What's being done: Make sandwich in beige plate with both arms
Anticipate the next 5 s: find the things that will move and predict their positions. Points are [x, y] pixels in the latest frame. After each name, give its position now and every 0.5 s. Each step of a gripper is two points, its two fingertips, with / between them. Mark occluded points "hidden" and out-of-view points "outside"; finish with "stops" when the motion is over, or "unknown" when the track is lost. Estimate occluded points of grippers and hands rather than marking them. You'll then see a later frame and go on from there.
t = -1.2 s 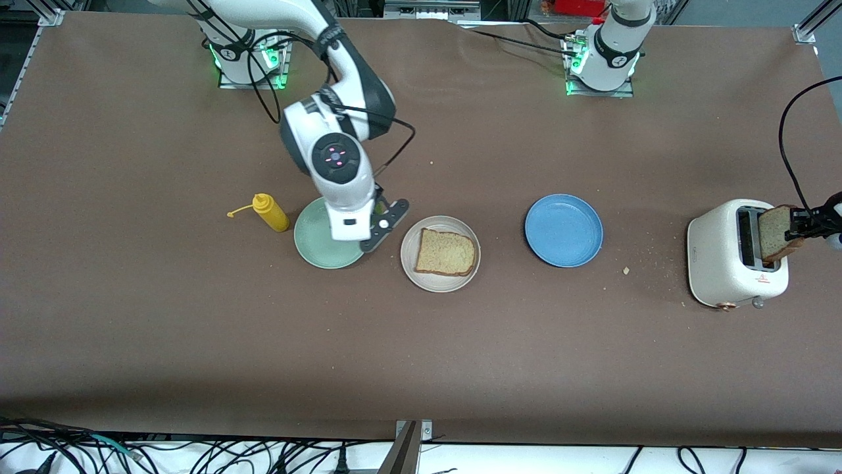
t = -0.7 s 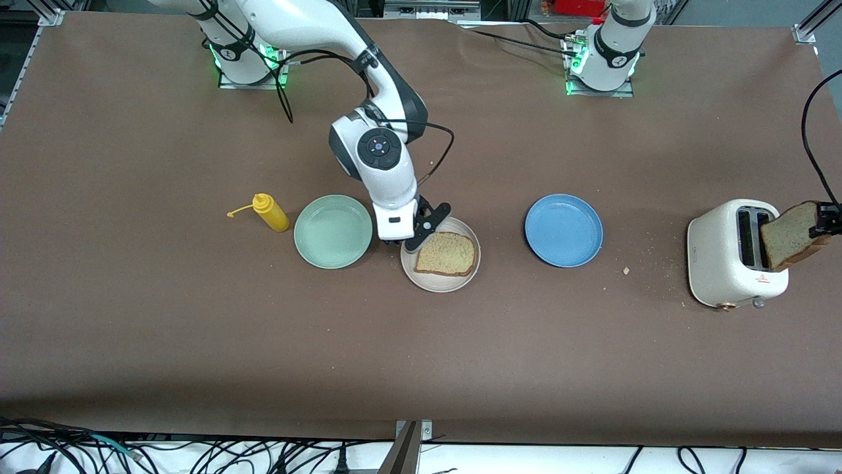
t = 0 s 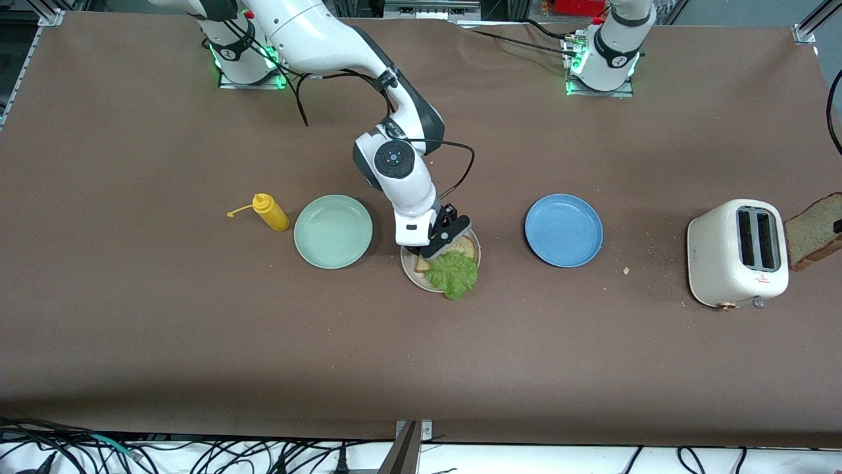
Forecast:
bread slice: [817, 230] [778, 225] [671, 212] [582, 209] [534, 212] [489, 226] [455, 244] [439, 250] stops
robot's left gripper: [838, 228]/outside [797, 223]/[801, 224] [687, 213]/[690, 215] [594, 215]/[596, 217] [544, 208]/[546, 208] [503, 234]/[505, 235] [460, 252]/[462, 251] [448, 257]/[450, 257] [446, 257]/[449, 257] [444, 258]/[454, 258] [452, 265]/[475, 266]
robot's right gripper: [428, 252]/[445, 239] [396, 244]/[427, 221] [297, 227]/[337, 210] [224, 230]/[270, 217] [150, 210]/[199, 203] [123, 198]/[173, 191] [101, 180]/[150, 177] [90, 174]/[140, 172] [87, 178]/[136, 177] [76, 178]/[126, 178] [53, 183]/[106, 184]

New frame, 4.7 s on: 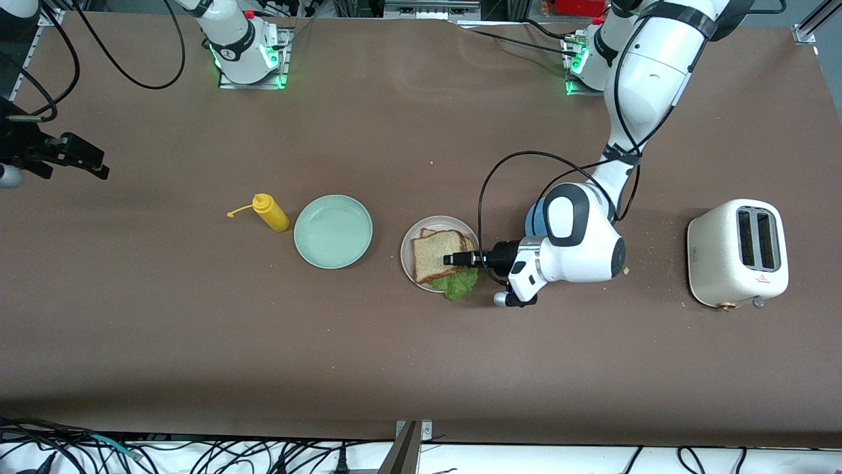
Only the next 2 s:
robot's left gripper: [445, 259]/[462, 260] [464, 274]/[486, 273] [510, 289]/[538, 289] [586, 286]/[620, 286] [645, 262]/[688, 264]

